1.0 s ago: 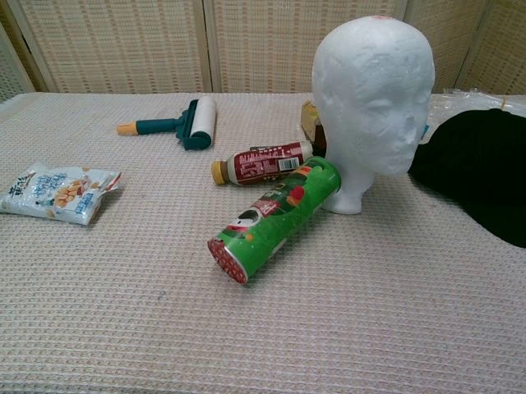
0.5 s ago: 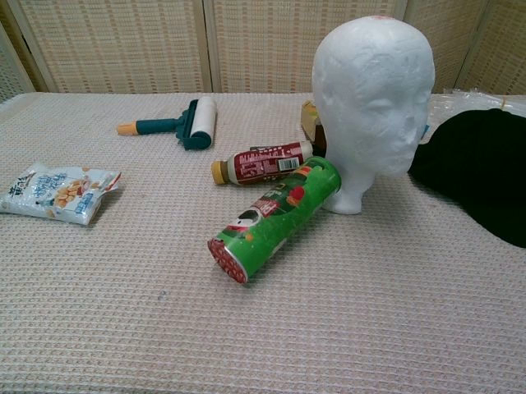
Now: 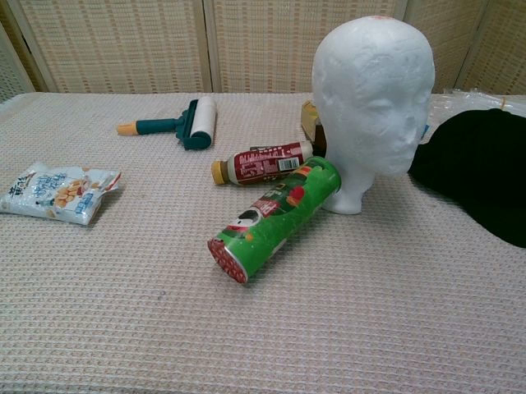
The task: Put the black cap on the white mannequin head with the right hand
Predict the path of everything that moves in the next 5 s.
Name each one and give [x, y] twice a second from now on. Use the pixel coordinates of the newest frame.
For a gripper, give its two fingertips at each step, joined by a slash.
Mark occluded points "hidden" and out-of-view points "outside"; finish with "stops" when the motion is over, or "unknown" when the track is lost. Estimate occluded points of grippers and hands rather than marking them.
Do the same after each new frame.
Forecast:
black baseball cap: [490, 172] [490, 172] [486, 167] [476, 155] [476, 128] [494, 115] [521, 98] [501, 42] [444, 12] [400, 12] [385, 11]

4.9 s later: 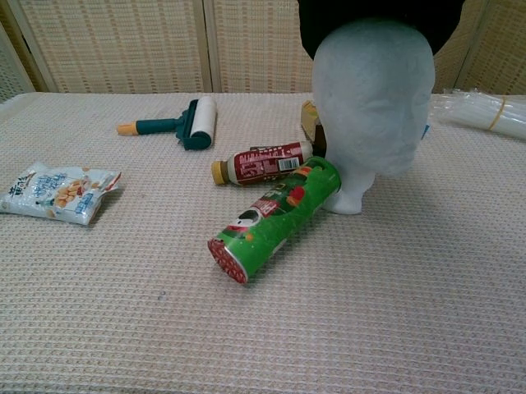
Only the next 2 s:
black baseball cap: [381, 10] [403, 16] [396, 44] [391, 56] [392, 57]
right gripper: outside [467, 2]/[467, 7] [461, 64]/[461, 71] [465, 89]/[465, 97] outside

